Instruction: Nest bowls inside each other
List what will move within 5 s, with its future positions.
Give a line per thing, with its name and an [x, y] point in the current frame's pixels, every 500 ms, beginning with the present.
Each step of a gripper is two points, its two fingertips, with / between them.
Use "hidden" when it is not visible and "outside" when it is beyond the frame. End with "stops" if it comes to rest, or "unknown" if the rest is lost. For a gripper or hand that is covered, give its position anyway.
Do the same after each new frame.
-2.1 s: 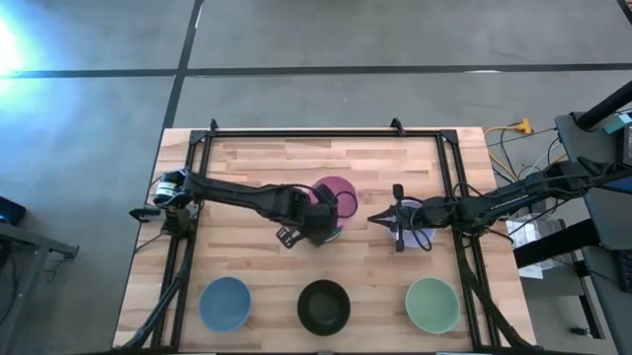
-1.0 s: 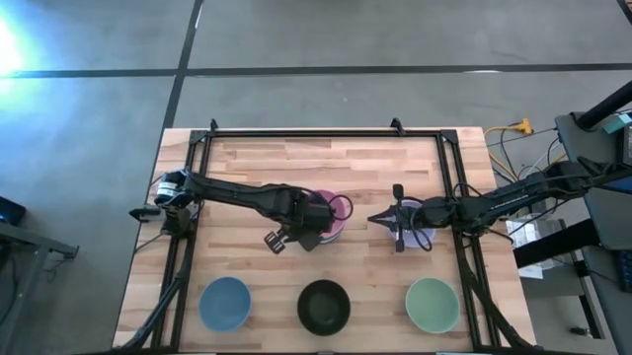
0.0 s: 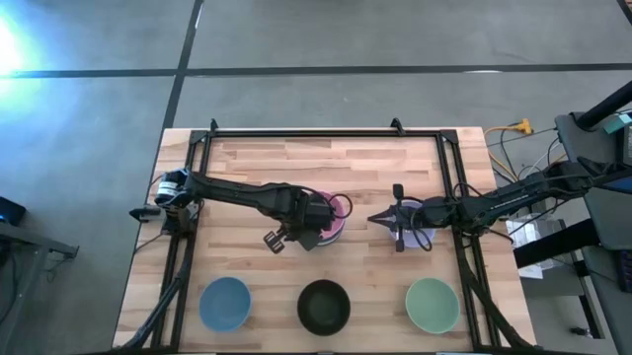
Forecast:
robot's left gripper: [302, 231]/[302, 231] [304, 228]/[298, 234] [304, 217]/[298, 224] [303, 223]/[301, 225] [305, 223]/[303, 226] [304, 223]/[302, 225] [286, 211]/[285, 214] [282, 206]/[283, 209] [273, 160]/[275, 163] [264, 138]/[265, 141] [233, 98]/[234, 102]
robot's right gripper: [368, 219]/[368, 219] [367, 219]/[367, 219] [368, 219]/[368, 219] [368, 219]/[368, 219] [368, 219]/[368, 219] [368, 219]/[368, 219] [367, 219]/[367, 219] [359, 212]/[359, 212] [366, 157]/[366, 157] [424, 105]/[424, 105] [433, 102]/[433, 102]

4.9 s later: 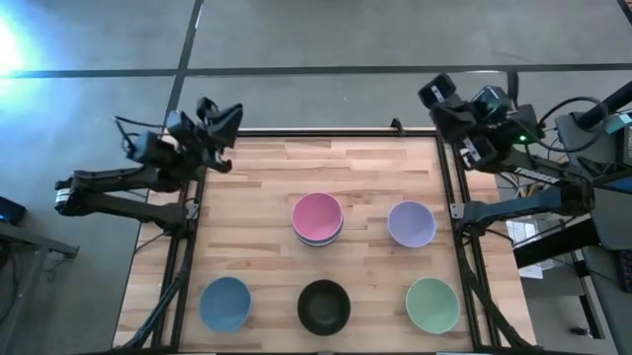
lavender bowl: [412, 224] [412, 224] [412, 224] [412, 224] [412, 224] [412, 224] [407, 227] [402, 230] [396, 234] [376, 212] [354, 203]
robot's left gripper: [239, 104]/[240, 107] [235, 129]/[235, 132] [256, 153]/[256, 155] [280, 154]/[280, 157] [282, 154]/[282, 156] [282, 153]/[282, 156] [282, 153]/[282, 155] [282, 153]/[282, 155] [282, 154]/[282, 156] [281, 153]/[281, 156] [264, 146]/[264, 148]
robot's right gripper: [435, 105]/[435, 105] [405, 120]/[405, 120] [432, 176]/[432, 176] [438, 206]/[442, 204] [428, 216]/[434, 213] [426, 218]/[431, 215] [425, 218]/[429, 216] [415, 220]/[418, 219] [412, 223]/[412, 223] [395, 200]/[395, 200] [364, 185]/[364, 185]

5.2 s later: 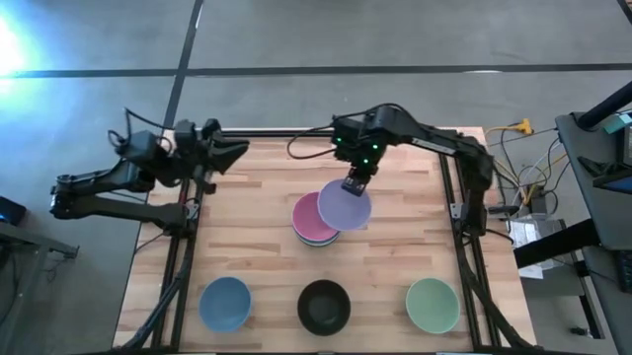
lavender bowl: [345, 205] [327, 201] [321, 208] [318, 211] [320, 219] stops
robot's left gripper: [248, 141]/[248, 144] [235, 138]/[235, 141] [236, 138]/[235, 141] [242, 140]/[242, 143] [240, 140]/[240, 143] [237, 142]/[236, 145] [228, 145]/[228, 148] [208, 146]/[208, 149] [214, 150]/[214, 153] [213, 149]/[213, 151] [223, 168]/[222, 171]
robot's right gripper: [356, 184]/[356, 184] [338, 180]/[338, 180] [332, 189]/[332, 189] [327, 187]/[327, 187] [329, 198]/[329, 198] [329, 196]/[331, 192] [292, 202]/[293, 199] [284, 216]/[284, 214] [293, 221]/[293, 218] [288, 224]/[289, 222] [309, 211]/[309, 208]

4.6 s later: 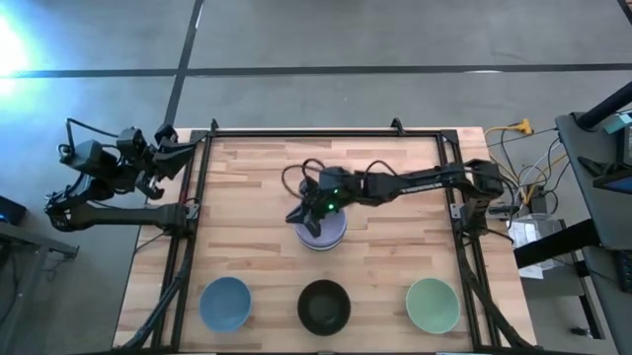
blue bowl: [225, 304] [225, 304] [225, 304] [225, 304] [225, 304] [225, 304] [225, 304] [226, 305] [231, 304] [257, 273] [300, 211]
robot's left gripper: [213, 148]/[212, 151] [225, 186]/[224, 188] [239, 236]/[237, 237] [253, 282]/[252, 284] [220, 284]/[221, 287] [208, 271]/[210, 276] [206, 275]/[211, 285] [215, 281]/[220, 291] [226, 291]/[226, 292] [254, 266]/[254, 266] [296, 181]/[296, 181]
robot's right gripper: [287, 219]/[287, 217] [316, 210]/[317, 207] [355, 192]/[356, 190] [366, 198]/[367, 196] [366, 207]/[366, 205] [363, 201]/[363, 198] [361, 193]/[361, 191] stops

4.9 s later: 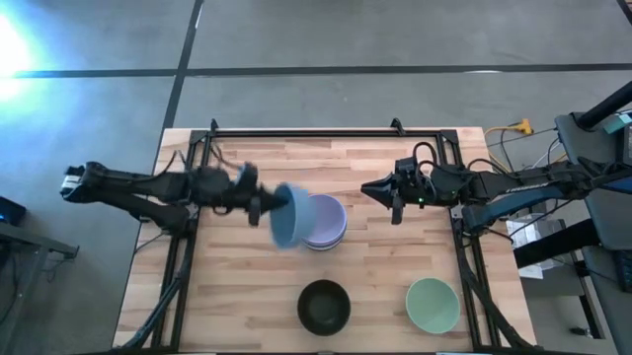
blue bowl: [292, 215] [330, 196] [324, 194] [324, 212] stops
robot's left gripper: [289, 202]/[289, 202] [331, 175]/[331, 175] [315, 180]/[315, 180] [313, 198]/[313, 198] [318, 201]/[318, 202] [314, 193]/[319, 204] [307, 176]/[315, 189] [294, 206]/[299, 221] [282, 277]/[289, 291] [286, 288]/[298, 293] [292, 287]/[304, 291]
robot's right gripper: [362, 188]/[362, 186] [366, 198]/[366, 195] [391, 188]/[392, 185] [406, 178]/[407, 175] [404, 180]/[405, 177] [403, 181]/[404, 178] [403, 179]/[404, 177] [403, 181]/[404, 178] [399, 200]/[399, 197] [400, 207]/[399, 204] [400, 207]/[400, 205]

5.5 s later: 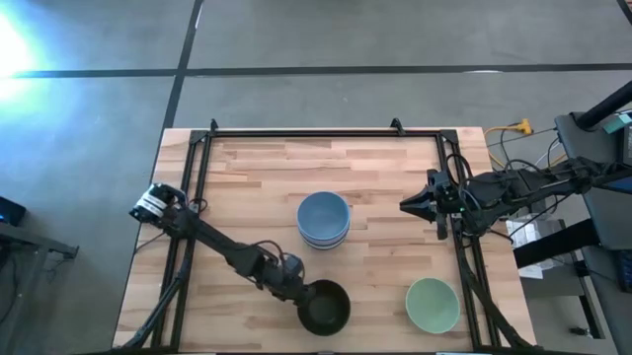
black bowl: [324, 308] [312, 308] [286, 270] [305, 194] [324, 202] [323, 206] [321, 210] stops
robot's left gripper: [300, 300]/[310, 304] [301, 300]/[301, 301] [276, 260]/[276, 260] [296, 187]/[296, 187] [316, 189]/[316, 189] [322, 202]/[322, 202] [320, 196]/[320, 196] [314, 191]/[314, 191] [316, 198]/[316, 198] [316, 189]/[319, 196] [307, 165]/[313, 178]
robot's right gripper: [400, 207]/[400, 204] [400, 207]/[400, 204] [397, 200]/[397, 197] [381, 192]/[382, 189] [385, 193]/[385, 190] [398, 187]/[399, 185] [398, 187]/[398, 185] [398, 187]/[398, 185] [396, 189]/[396, 187] [387, 195]/[388, 193] [361, 199]/[362, 196]

